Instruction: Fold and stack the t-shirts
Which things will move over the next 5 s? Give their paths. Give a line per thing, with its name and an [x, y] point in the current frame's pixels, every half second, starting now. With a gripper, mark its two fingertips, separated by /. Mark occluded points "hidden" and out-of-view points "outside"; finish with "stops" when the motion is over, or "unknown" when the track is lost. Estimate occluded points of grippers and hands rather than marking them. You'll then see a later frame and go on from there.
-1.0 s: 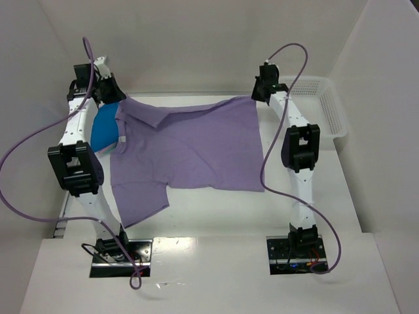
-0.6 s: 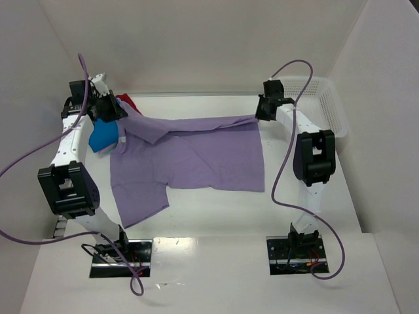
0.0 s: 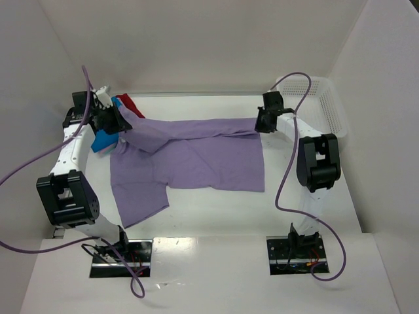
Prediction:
purple t-shirt: [180, 160] [180, 160] [180, 160] [180, 160] [180, 161] [180, 161] [180, 161] [180, 161] [181, 161] [185, 159] [193, 159]
robot's left gripper: [131, 127]/[131, 127] [128, 134]/[128, 134] [123, 137]/[123, 137] [126, 150]/[126, 150] [118, 133]/[126, 129] [139, 130]/[150, 128] [134, 119]/[148, 117] [127, 114]/[145, 111] [120, 111]/[139, 108] stops
robot's right gripper: [258, 130]/[258, 130] [258, 131]/[258, 131] [258, 134]/[258, 134] [256, 137]/[256, 137] [249, 131]/[263, 133] [239, 118]/[254, 121] [244, 124]/[244, 124] [245, 127]/[245, 127] [252, 127]/[252, 127] [263, 126]/[263, 126] [270, 126]/[270, 126]

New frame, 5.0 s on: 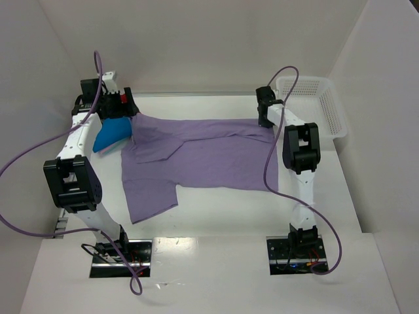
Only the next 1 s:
robot's left gripper: [119, 112]/[138, 110] [125, 118]/[143, 116] [127, 133]/[145, 131]
robot's right gripper: [269, 126]/[269, 126] [259, 123]/[265, 123] [236, 116]/[238, 116]

